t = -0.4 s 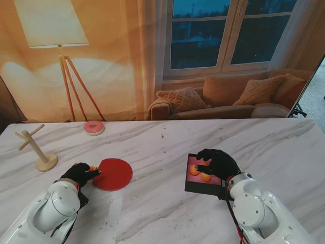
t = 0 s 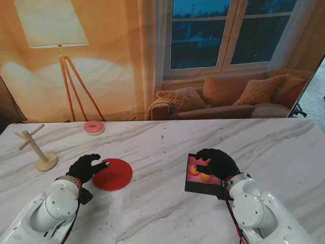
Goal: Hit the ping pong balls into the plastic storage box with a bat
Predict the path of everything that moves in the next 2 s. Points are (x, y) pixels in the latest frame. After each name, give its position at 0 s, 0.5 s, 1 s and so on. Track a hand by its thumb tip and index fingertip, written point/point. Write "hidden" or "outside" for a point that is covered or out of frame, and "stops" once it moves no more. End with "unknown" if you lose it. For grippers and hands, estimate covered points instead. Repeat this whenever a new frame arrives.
left robot hand: (108, 164)/(100, 157) (123, 152)/(119, 140) (131, 155)/(129, 141) (139, 158)/(139, 142) (146, 161)/(148, 142)
right robot hand: (195, 167)/(196, 158) (191, 165)/(192, 155) (192, 164)/(192, 150) (193, 163)/(191, 145) (193, 162)/(190, 141)

